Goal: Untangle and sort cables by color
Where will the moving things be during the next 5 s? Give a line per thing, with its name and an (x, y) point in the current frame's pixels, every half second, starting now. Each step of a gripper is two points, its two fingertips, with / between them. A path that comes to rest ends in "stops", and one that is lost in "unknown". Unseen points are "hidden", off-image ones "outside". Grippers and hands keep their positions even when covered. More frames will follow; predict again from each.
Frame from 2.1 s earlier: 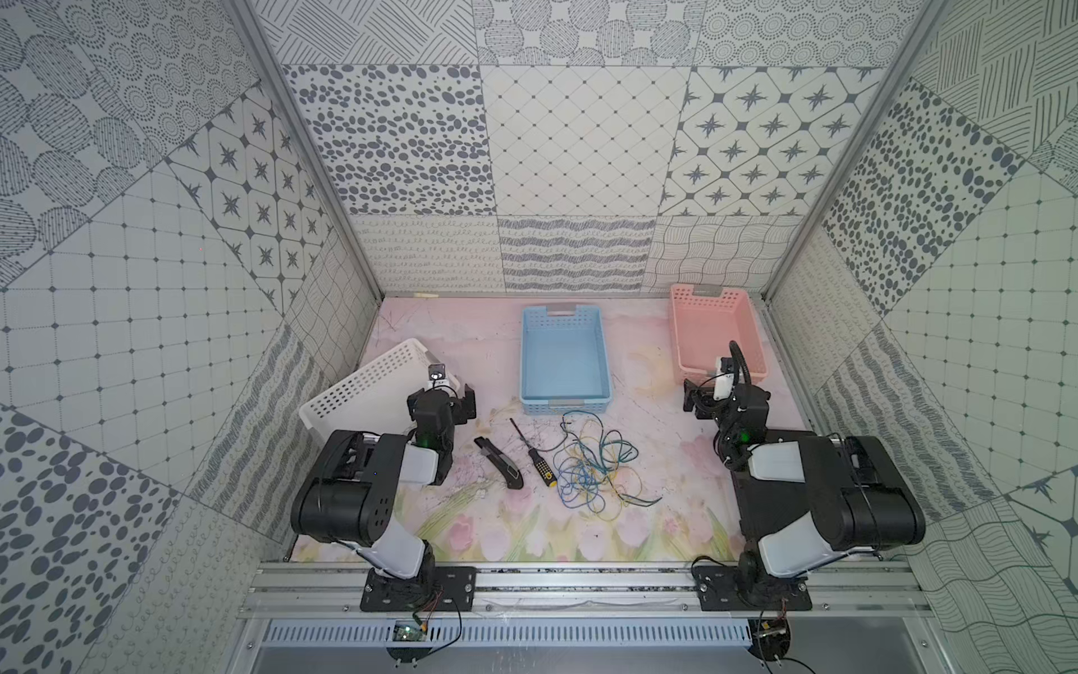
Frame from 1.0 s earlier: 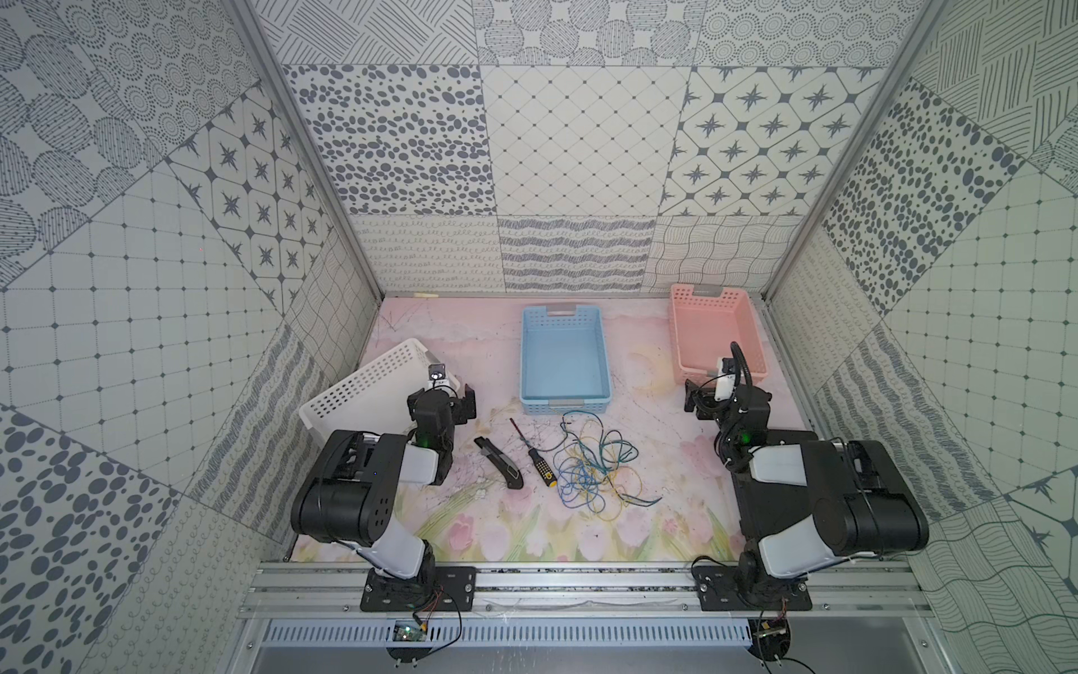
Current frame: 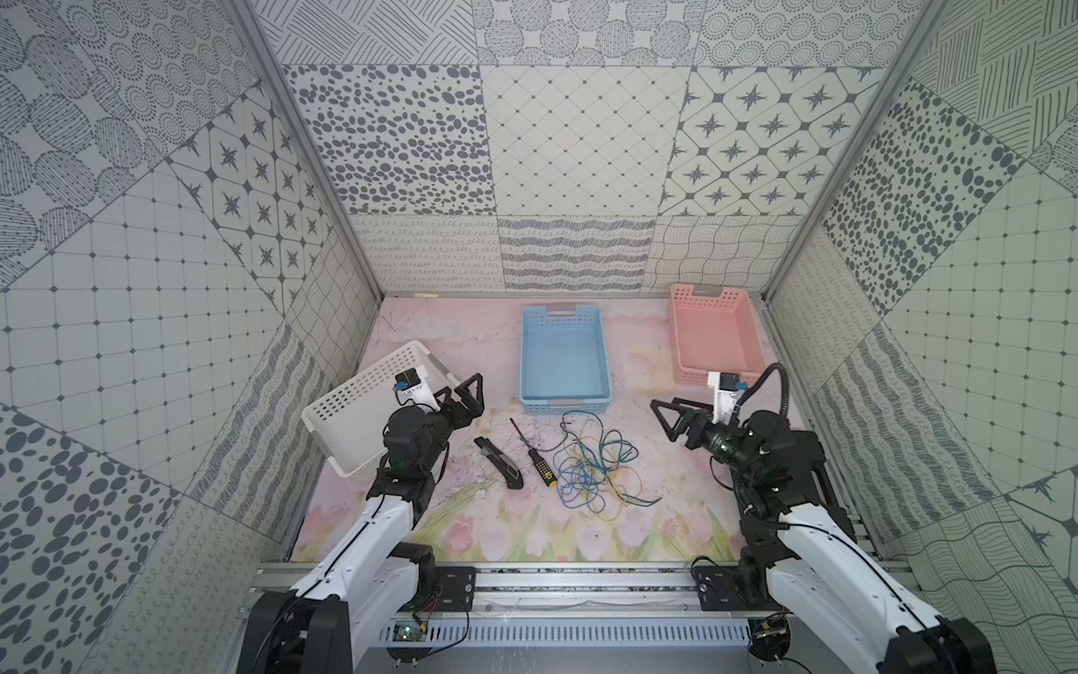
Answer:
green cable: (605, 458) (605, 458) (605, 458) (606, 446) (607, 432) (608, 424) (605, 429) (611, 423) (643, 399) (675, 383) (710, 364)
blue cable: (583, 477) (583, 477) (583, 477) (585, 474) (587, 471) (588, 469) (585, 473) (580, 484) (575, 491) (568, 491) (561, 490)
robot's left gripper: (449, 388)/(478, 376) (528, 433)/(551, 428) (521, 446)/(545, 442) (520, 450)/(545, 446) (539, 455)/(561, 453) (576, 462)/(596, 464) (597, 449)/(613, 455) (617, 445)/(617, 445) (583, 458)/(583, 458) (574, 446)/(574, 447) (552, 442)/(553, 442)
robot's right gripper: (654, 402)/(673, 401) (588, 455)/(621, 440) (588, 421)/(605, 415) (591, 415)/(592, 415) (612, 405)/(613, 404) (624, 404)/(625, 403) (618, 409)/(619, 409) (618, 407)/(619, 406) (677, 375)/(679, 374) (731, 359)/(734, 359) (728, 362)/(730, 362)

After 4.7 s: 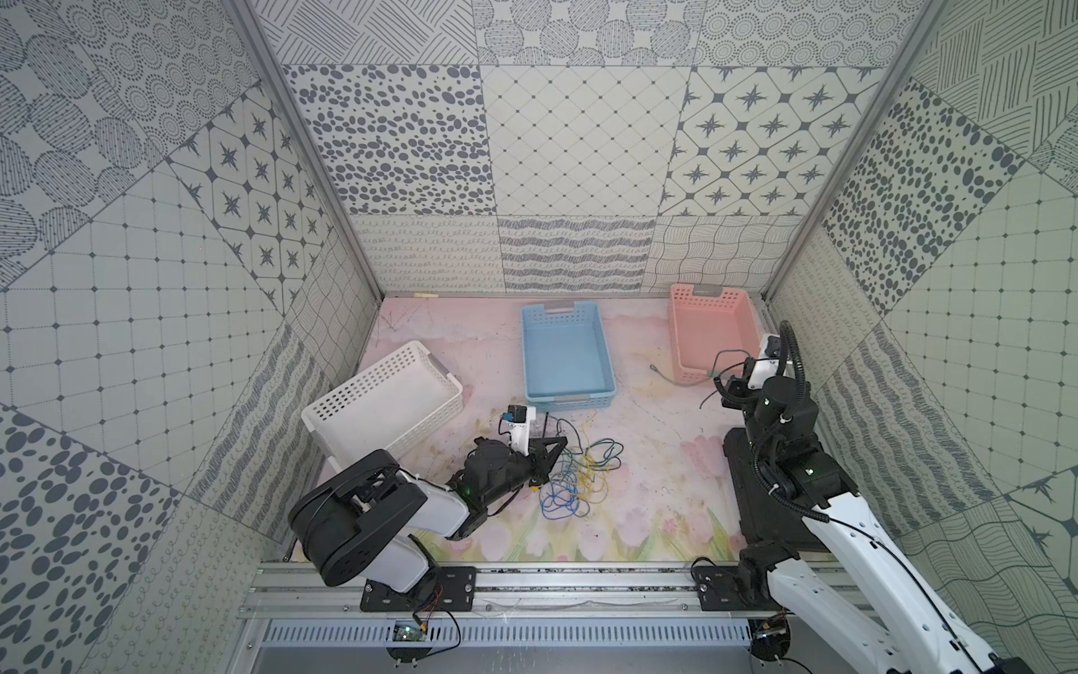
green cable: (706, 372) (714, 357) (720, 349) stops
green cable: (595, 453) (590, 452) (591, 452) (591, 452) (591, 452) (591, 452) (591, 452) (591, 452) (588, 444) (584, 432) (583, 433)
green cable: (579, 447) (573, 440) (577, 445) (583, 450) (589, 455) (595, 458) (597, 459) (599, 460) (601, 453) (600, 442) (601, 444)
blue cable: (564, 490) (558, 490) (558, 490) (558, 490) (558, 490) (558, 490) (558, 490) (558, 490) (563, 471) (568, 444) (570, 442)
yellow cable: (590, 482) (584, 482) (586, 482) (587, 483) (588, 483) (588, 484) (588, 484) (588, 484) (586, 470) (582, 450) (582, 451)
robot's left gripper: (565, 441)/(566, 441) (558, 442)/(559, 442) (560, 440)/(565, 441) (547, 433)/(561, 436) (533, 426)/(554, 429) (531, 443)/(553, 446) (565, 445)/(584, 446) (585, 431)/(586, 431) (596, 389)/(597, 389) (607, 379)/(607, 379) (614, 391)/(615, 391)
robot's right gripper: (748, 360)/(751, 360) (751, 361)/(754, 362) (755, 321)/(760, 323) (713, 319)/(728, 325) (601, 414)/(615, 405) (586, 450)/(600, 443) (601, 430)/(618, 425) (604, 432)/(622, 428) (621, 426)/(640, 421) (605, 436)/(613, 422) (568, 437)/(577, 423)

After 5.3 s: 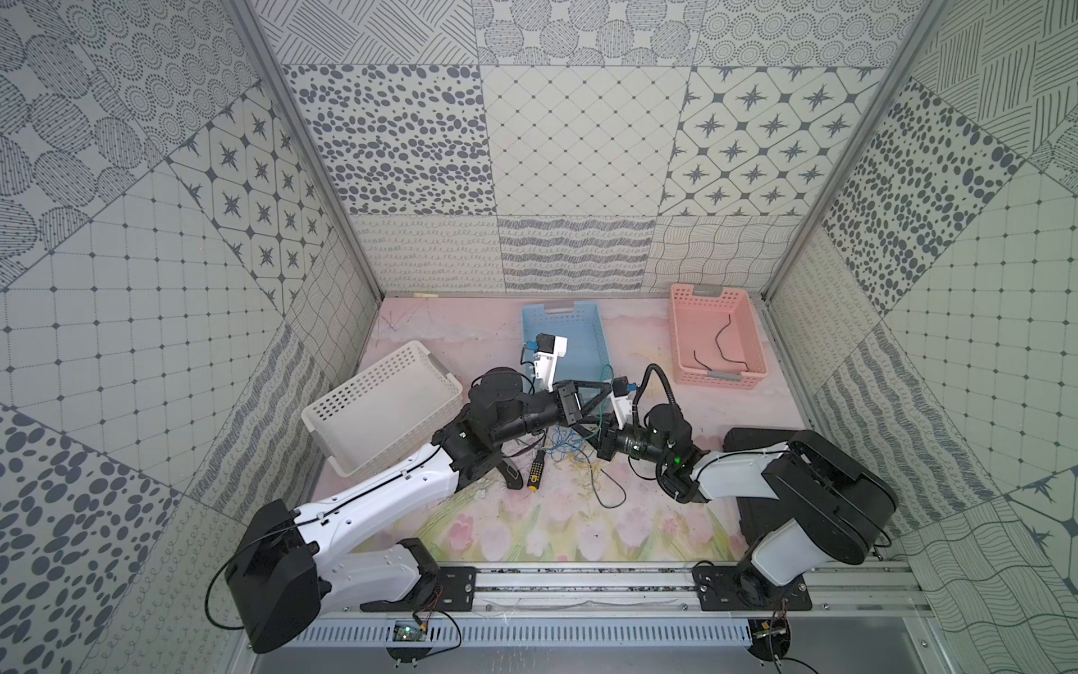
green cable: (583, 435) (584, 433) (597, 431) (610, 428) (613, 428) (612, 428) (612, 428) (612, 428) (613, 430) (618, 430) (667, 388)
blue cable: (571, 445) (573, 452) (593, 439) (613, 427) stops
yellow cable: (583, 455) (584, 460) (597, 454) (610, 448) stops
robot's left gripper: (609, 388)/(610, 388) (601, 349)/(601, 349) (601, 389)/(601, 389) (592, 399)/(593, 399) (588, 409)/(589, 409) (592, 412)/(592, 412) (606, 417)/(606, 417) (622, 428)/(623, 428) (631, 432)/(631, 432) (595, 429)/(595, 429) (552, 423)/(564, 428)
robot's right gripper: (570, 424)/(571, 423) (560, 443)/(571, 436) (612, 422)/(630, 402) (612, 454)/(638, 455) (637, 466)/(663, 457) (624, 437)/(640, 422) (627, 437)/(639, 423) (624, 436)/(629, 424) (622, 428)/(622, 428) (641, 426)/(643, 424) (700, 381)/(701, 382)

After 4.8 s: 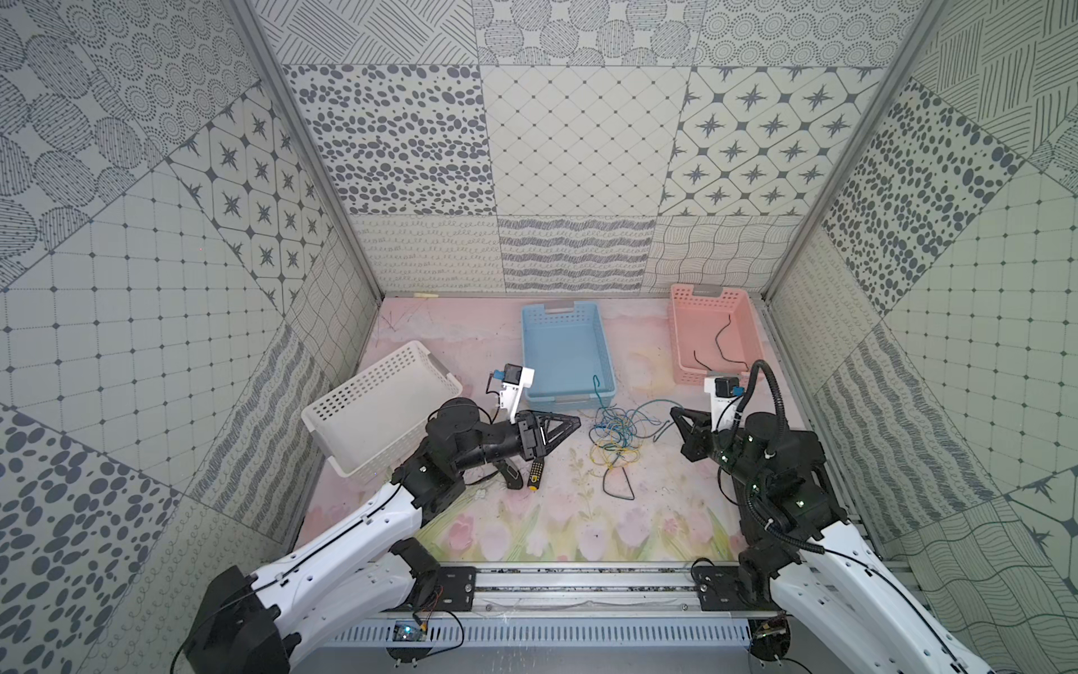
green cable: (642, 421) (706, 339) (721, 332) (714, 344) stops
green cable: (611, 445) (611, 445) (611, 445) (611, 445) (611, 445) (611, 445) (613, 446) (625, 453) (625, 453) (633, 445) (632, 444)
blue cable: (617, 426) (617, 426) (617, 426) (617, 426) (617, 426) (617, 426) (615, 430) (613, 448) stops
robot's left gripper: (572, 419)/(580, 422) (550, 440)/(562, 443) (550, 444)/(562, 448) (550, 445)/(563, 449) (556, 452)/(569, 452) (558, 448)/(572, 448) (558, 448)/(573, 448) (583, 444)/(599, 452) (606, 452)/(623, 467) (576, 447)/(602, 477) (572, 453)/(597, 489)
robot's right gripper: (673, 410)/(674, 410) (728, 335)/(730, 336) (747, 302)/(756, 318) (694, 330)/(711, 341) (592, 428)/(612, 414) (596, 412)/(608, 405) (598, 406)/(600, 405) (614, 404)/(615, 403) (614, 403)/(615, 402) (631, 395)/(632, 395) (628, 394)/(629, 394)

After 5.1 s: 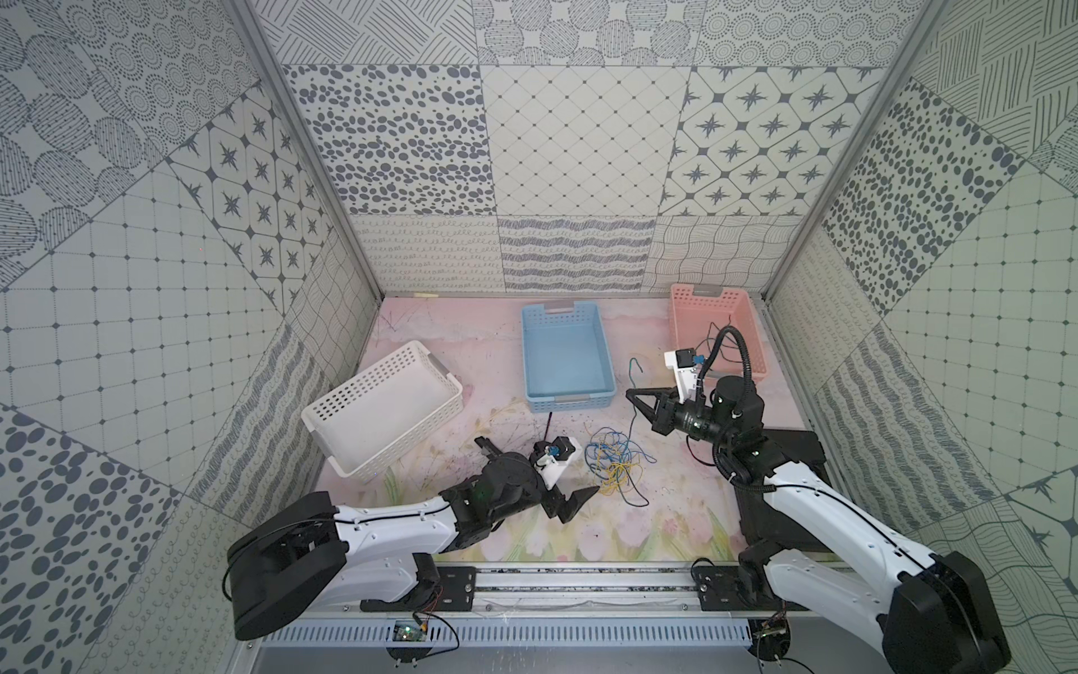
green cable: (632, 443) (632, 441) (628, 443) (628, 443) (630, 441) (650, 417) (690, 373) (724, 334) (737, 321) (732, 331) (718, 340)
blue cable: (613, 448) (613, 448) (613, 448) (614, 448) (614, 447) (611, 445) (607, 441) (605, 438) (603, 438) (604, 439) (591, 456)
yellow cable: (615, 470) (615, 470) (615, 470) (615, 470) (615, 469) (612, 463) (605, 456) (599, 450) (596, 448) (594, 448) (588, 464)
robot's left gripper: (573, 451)/(597, 488) (574, 455)/(596, 497) (582, 458)/(600, 503) (597, 458)/(612, 505) (612, 470)/(616, 479) (595, 468)/(595, 469) (581, 461)/(581, 461) (581, 458)/(581, 458) (577, 458)/(577, 458) (575, 423)/(597, 451) (558, 424)/(586, 452)
robot's right gripper: (627, 393)/(628, 393) (626, 392)/(627, 391) (622, 394)/(623, 394) (622, 392)/(623, 392) (622, 392)/(623, 392) (663, 376)/(664, 376) (742, 326)/(743, 327) (774, 288)/(776, 289) (781, 281)/(782, 282) (779, 290)/(780, 292) (743, 286)/(755, 291)

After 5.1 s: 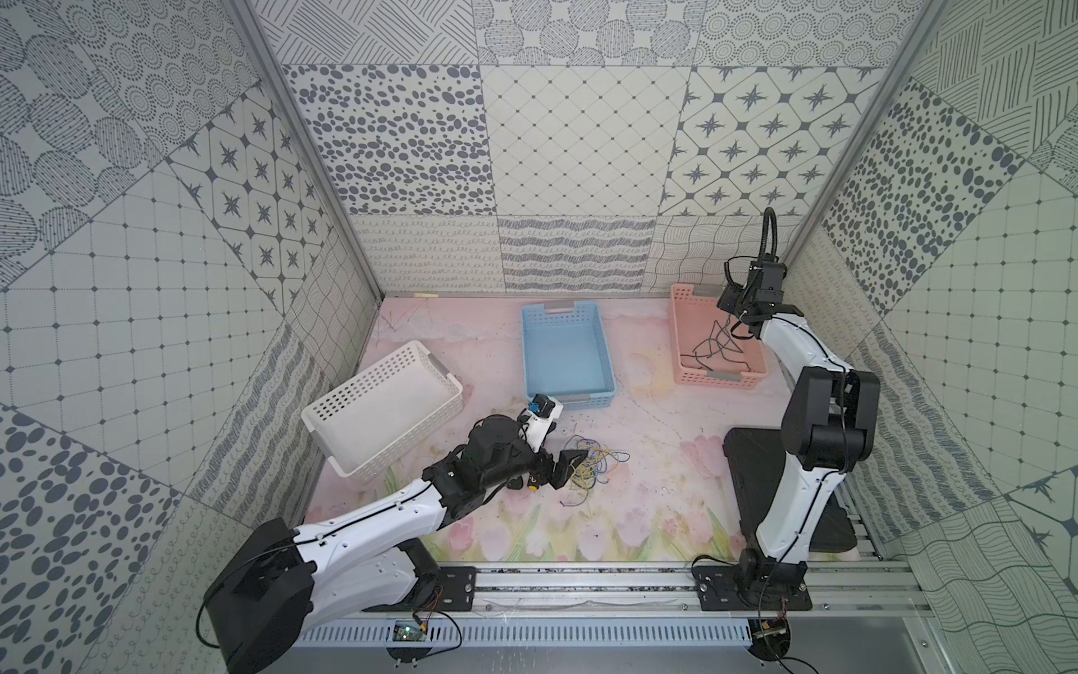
yellow cable: (586, 468) (585, 468) (584, 468) (584, 462) (584, 455) (590, 444) (594, 436) (589, 439) (588, 439) (590, 440) hidden
robot's left gripper: (556, 425)/(586, 452) (560, 437)/(591, 458) (555, 429)/(591, 448) (574, 431)/(601, 431) (571, 434)/(596, 426) (567, 432)/(589, 420) (545, 420)/(568, 410) (557, 437)/(582, 428) (535, 419)/(564, 414) (579, 434)/(605, 440) (593, 430)/(597, 432)
robot's right gripper: (729, 292)/(753, 301) (681, 312)/(698, 321) (624, 406)/(640, 403) (634, 407)/(652, 403) (593, 486)/(608, 470) (583, 451)/(584, 450) (617, 433)/(619, 432) (601, 451)/(621, 435) (597, 429)/(614, 415) (640, 413)/(658, 414) (654, 417)/(669, 417)

